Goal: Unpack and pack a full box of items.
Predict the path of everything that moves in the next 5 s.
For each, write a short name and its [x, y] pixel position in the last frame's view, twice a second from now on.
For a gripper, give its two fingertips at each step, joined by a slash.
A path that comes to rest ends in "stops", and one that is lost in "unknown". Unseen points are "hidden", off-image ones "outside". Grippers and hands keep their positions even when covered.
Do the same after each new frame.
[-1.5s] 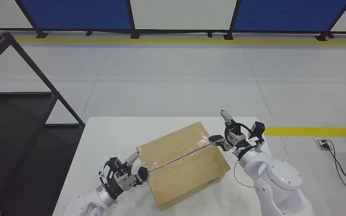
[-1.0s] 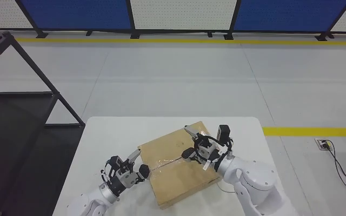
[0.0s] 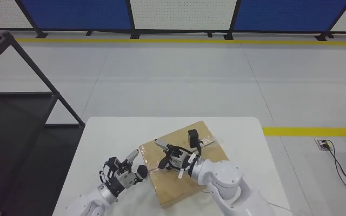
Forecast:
robot's left gripper: [150, 170]/[136, 149] [152, 170]/[137, 149] [151, 170]/[136, 149] [150, 169]/[132, 149] [158, 170]/[143, 149] [161, 171]/[148, 149] stops
robot's right gripper: [156, 138]/[161, 162] [160, 137]/[166, 162] [164, 136]/[168, 161] [165, 135]/[170, 161] [166, 135]/[171, 160] [176, 129]/[179, 154] [186, 125]/[187, 151] [202, 119]/[199, 144] [213, 114]/[207, 139] [226, 112]/[215, 137] [238, 114]/[222, 138]

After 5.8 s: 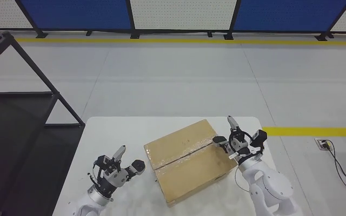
robot's left gripper: [144, 164]/[122, 146] [131, 165]/[104, 147] [121, 161]/[90, 145] [122, 161]/[92, 145] [122, 161]/[92, 145] [121, 161]/[91, 146] [122, 159]/[92, 143] stops
robot's right gripper: [232, 115]/[216, 138] [229, 114]/[214, 138] [214, 119]/[204, 143] [213, 121]/[198, 143] [208, 124]/[195, 145] [181, 129]/[184, 151] [165, 139]/[172, 158] [144, 147]/[156, 164] [161, 139]/[170, 157] [189, 123]/[192, 145] [209, 119]/[208, 142]

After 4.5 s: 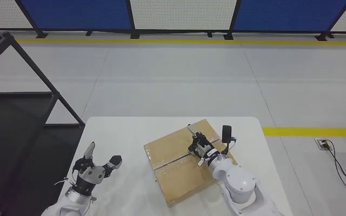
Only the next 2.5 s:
robot's left gripper: [121, 158]/[91, 142] [121, 158]/[91, 142] [123, 159]/[93, 144] [122, 160]/[92, 145] [121, 161]/[91, 146] [116, 158]/[79, 146]
robot's right gripper: [189, 123]/[192, 145] [209, 119]/[208, 142] [228, 112]/[222, 135] [228, 111]/[224, 136] [229, 111]/[222, 134] [241, 113]/[223, 131]

